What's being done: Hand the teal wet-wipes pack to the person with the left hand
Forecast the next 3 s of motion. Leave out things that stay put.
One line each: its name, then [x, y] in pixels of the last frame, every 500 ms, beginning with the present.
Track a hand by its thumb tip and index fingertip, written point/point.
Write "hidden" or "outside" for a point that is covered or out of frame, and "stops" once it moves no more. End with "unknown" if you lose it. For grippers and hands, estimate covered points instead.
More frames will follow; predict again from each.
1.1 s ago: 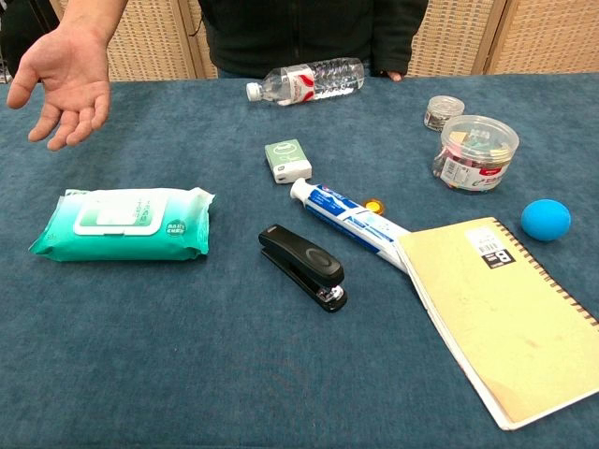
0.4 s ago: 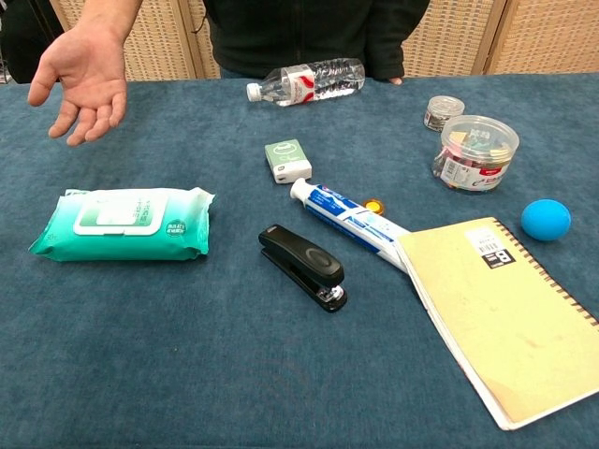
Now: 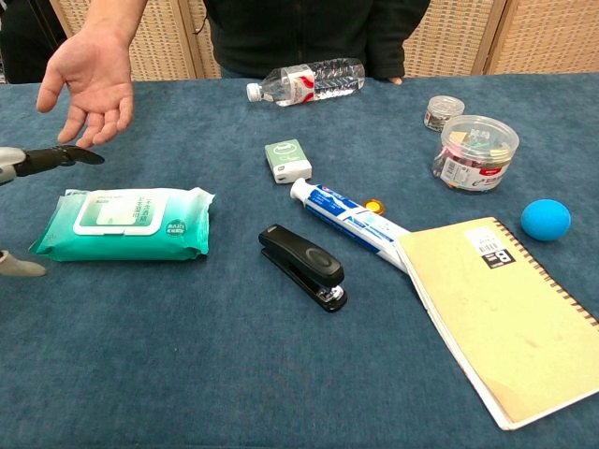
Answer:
teal wet-wipes pack: [124, 224] [124, 224] [110, 217] [70, 103] [65, 41] [75, 58] [76, 71]
five-fingered robot hand: [44, 271]/[103, 161] [102, 261]/[151, 179] [111, 240]/[141, 174] [76, 131]/[103, 65] [73, 68]/[96, 3] [75, 72]/[79, 2] outside
human hand on the left: [43, 110]/[63, 141] [38, 113]/[57, 144] [37, 114]/[57, 143] [34, 112]/[54, 142] [26, 97]/[41, 131] [22, 85]/[37, 122] [24, 86]/[41, 127]

